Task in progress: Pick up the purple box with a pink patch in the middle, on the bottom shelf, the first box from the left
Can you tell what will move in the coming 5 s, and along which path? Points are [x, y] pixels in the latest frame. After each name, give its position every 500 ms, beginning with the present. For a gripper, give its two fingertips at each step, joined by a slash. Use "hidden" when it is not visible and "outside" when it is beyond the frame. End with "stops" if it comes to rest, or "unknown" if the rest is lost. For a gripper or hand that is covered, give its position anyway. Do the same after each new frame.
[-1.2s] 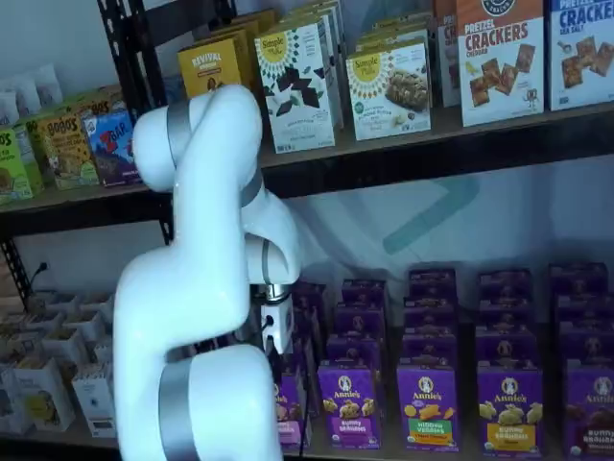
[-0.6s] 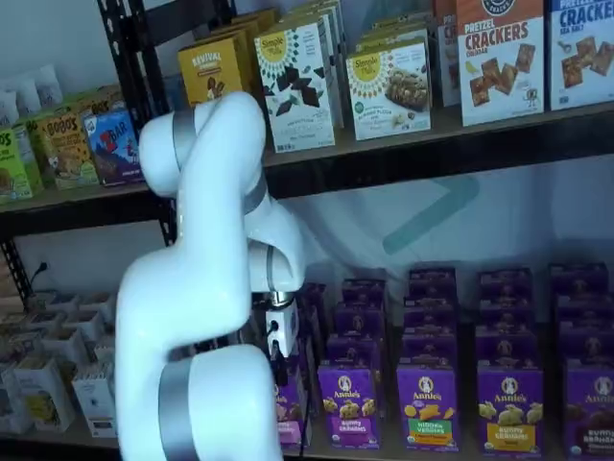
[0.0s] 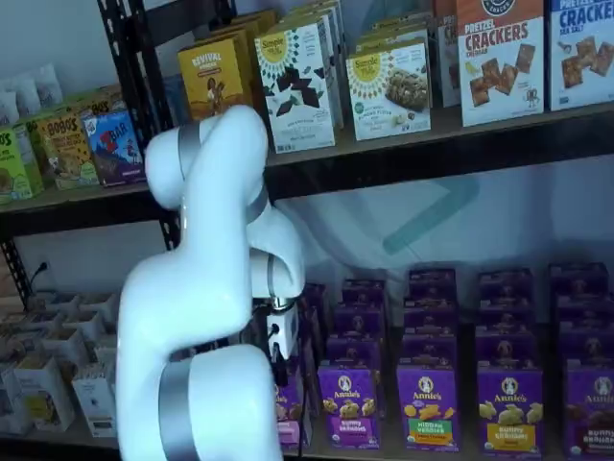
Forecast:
gripper: [283, 382]/[293, 353] [283, 383]/[293, 355] [282, 388]/[292, 360] [280, 395]/[290, 367] [280, 399]/[290, 371] [280, 398]/[288, 375] [280, 399]/[287, 377] [281, 398]/[288, 378] [283, 395]/[288, 382] stops

